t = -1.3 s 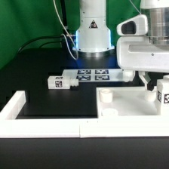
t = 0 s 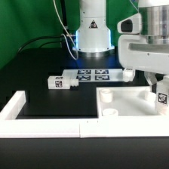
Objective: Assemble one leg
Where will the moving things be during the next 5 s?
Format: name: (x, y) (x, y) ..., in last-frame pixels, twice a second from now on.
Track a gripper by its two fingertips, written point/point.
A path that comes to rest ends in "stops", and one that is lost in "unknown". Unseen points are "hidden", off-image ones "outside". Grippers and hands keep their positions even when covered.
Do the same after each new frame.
white square tabletop: (131, 106) (131, 106) (131, 106) (131, 106) (131, 106) (131, 106) (131, 106) (131, 106) (131, 106) (131, 106) (127, 103)
white table leg with tags: (164, 98) (165, 98) (165, 98) (165, 98) (165, 98) (166, 99) (165, 99) (165, 99) (164, 98) (164, 98) (157, 97)
gripper: (158, 93)/outside (162, 91)/(167, 96) (152, 91)/outside (155, 93)/outside (159, 93)/outside (164, 92)/outside (167, 92)/outside (154, 92)/outside (153, 93)/outside (159, 94)/outside (151, 92)/(164, 95)

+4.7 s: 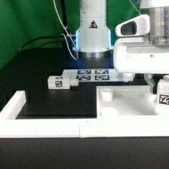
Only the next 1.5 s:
white square tabletop: (131, 105) (125, 101) (127, 104) (127, 104)
white table leg with tags: (164, 98) (152, 97) (157, 96) (157, 96)
gripper: (159, 93)/outside (148, 92)/(161, 95) (145, 91)/(166, 96) (142, 78)/outside

